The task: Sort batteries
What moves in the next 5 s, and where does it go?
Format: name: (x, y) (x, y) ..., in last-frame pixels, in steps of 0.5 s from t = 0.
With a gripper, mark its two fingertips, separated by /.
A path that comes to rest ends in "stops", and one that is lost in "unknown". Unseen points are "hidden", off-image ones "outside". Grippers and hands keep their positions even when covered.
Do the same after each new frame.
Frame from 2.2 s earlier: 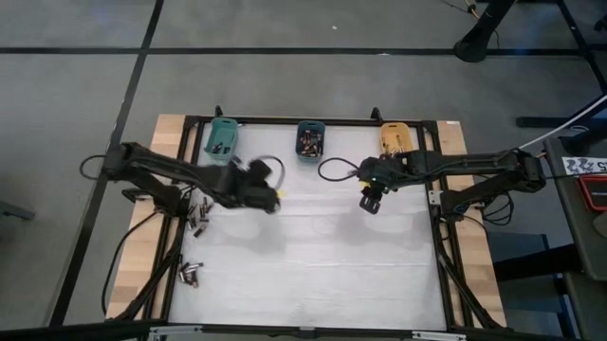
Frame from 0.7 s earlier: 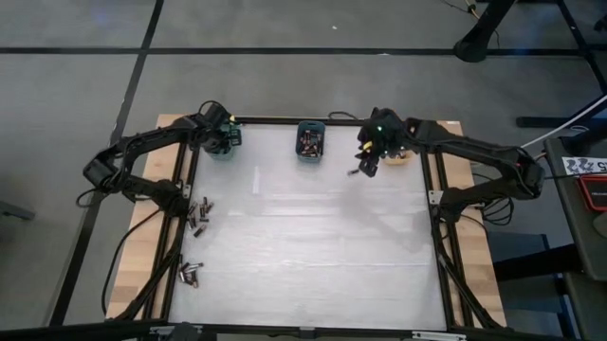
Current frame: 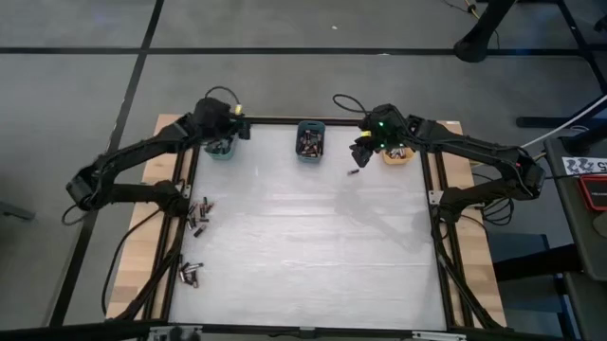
robot's left gripper: (241, 125)/(250, 126) (301, 138)/(305, 147) (340, 153)/(343, 163) (350, 166)/(354, 175) (346, 168)/(350, 177) (347, 171)/(349, 177) (347, 174)/(347, 174) (349, 171)/(349, 172) (321, 157)/(321, 158) (257, 138)/(258, 138) (222, 144)/(224, 144)
robot's right gripper: (350, 147)/(355, 142) (351, 141)/(356, 136) (359, 139)/(365, 134) (363, 138)/(369, 132) (363, 152)/(368, 146) (362, 153)/(367, 147) (362, 153)/(367, 147) (366, 146)/(372, 140) (367, 141)/(373, 135) (364, 136)/(370, 130) (349, 129)/(354, 125)

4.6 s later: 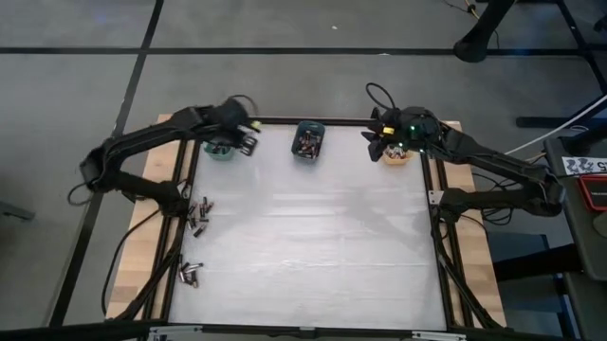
robot's left gripper: (242, 137)/(242, 138) (220, 142)/(222, 142) (219, 140)/(223, 140) (223, 137)/(230, 139) (210, 182)/(216, 186) (207, 198)/(213, 204) (207, 203)/(213, 208) (209, 207)/(212, 209) (232, 197)/(233, 198) (241, 146)/(241, 146) (222, 136)/(223, 136)
robot's right gripper: (363, 133)/(368, 128) (346, 128)/(352, 125) (342, 128)/(348, 125) (343, 127)/(349, 124) (345, 122)/(351, 119) stops

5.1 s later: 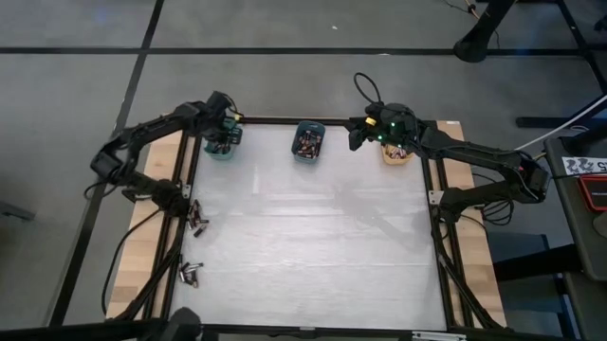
thick black and copper battery: (199, 231) (199, 231) (199, 231) (199, 231) (199, 231) (199, 231) (199, 232) (202, 238) (205, 242) (208, 243) hidden
robot's left gripper: (222, 138)/(223, 139) (221, 143)/(223, 143) (217, 142)/(225, 144) (220, 163)/(229, 168) (207, 207)/(213, 216) (204, 215)/(208, 225) (207, 221)/(210, 231) (209, 226)/(210, 228) (221, 217)/(221, 217) (220, 236)/(220, 237) (213, 239)/(221, 247)

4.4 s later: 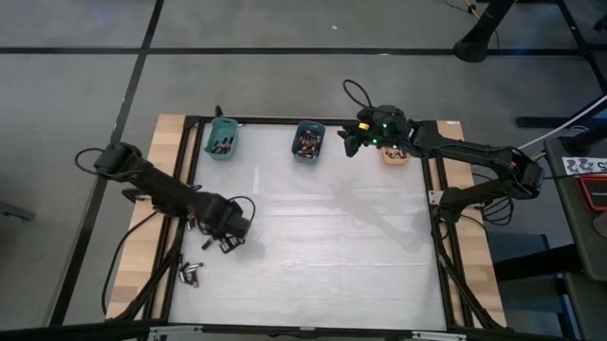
robot's left gripper: (220, 229)/(220, 230) (212, 239)/(220, 246) (212, 243)/(220, 249) (218, 244)/(220, 245) (247, 222)/(249, 224) (271, 162)/(272, 164) (294, 131)/(295, 133) (307, 135)/(308, 136) (306, 135)/(311, 139) (255, 114)/(260, 119) (236, 106)/(239, 108)

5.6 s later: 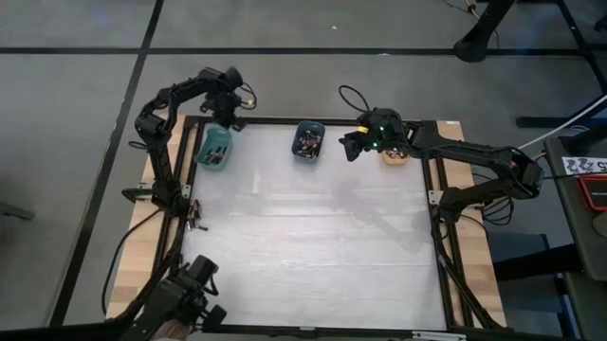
robot's left gripper: (226, 129)/(226, 129) (236, 123)/(237, 124) (239, 123)/(246, 127) (237, 124)/(244, 129) (235, 123)/(242, 128) (236, 129)/(243, 134) (243, 134)/(244, 135) (265, 140)/(266, 140) (313, 141)/(313, 142) (322, 143)/(322, 144) (326, 146)/(326, 147)
robot's right gripper: (339, 140)/(345, 136) (339, 140)/(345, 136) (340, 140)/(345, 136) (340, 140)/(346, 136) (340, 140)/(346, 136) (340, 140)/(346, 136) (341, 139)/(346, 135) (340, 140)/(345, 136) (326, 136)/(328, 132) (322, 145)/(326, 134) (322, 141)/(325, 134)

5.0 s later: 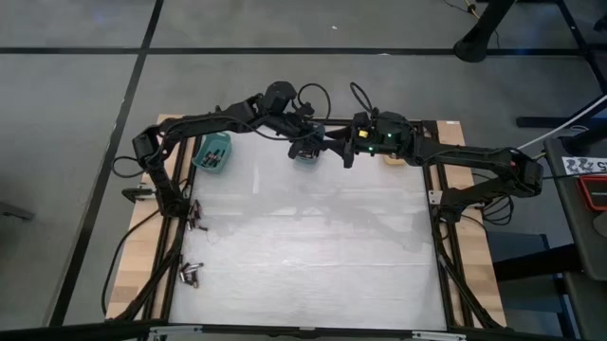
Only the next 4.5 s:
thick black and copper battery: (321, 134) (321, 135) (321, 136) hidden hidden hidden hidden (396, 144) (396, 149) hidden
robot's left gripper: (326, 146)/(326, 147) (328, 144)/(328, 145) (324, 138)/(324, 145) (295, 150)/(297, 158) (296, 163)/(298, 172) (289, 173)/(292, 184) (252, 169)/(255, 182) (216, 201)/(220, 213) (208, 212)/(211, 225) (213, 219)/(214, 232)
robot's right gripper: (322, 141)/(325, 134) (323, 141)/(323, 140) (324, 141)/(325, 140) (366, 132)/(367, 131) (390, 136)/(392, 135) (392, 143)/(397, 141) (386, 134)/(395, 132) (357, 121)/(364, 117) (333, 145)/(337, 139) (329, 153)/(332, 147)

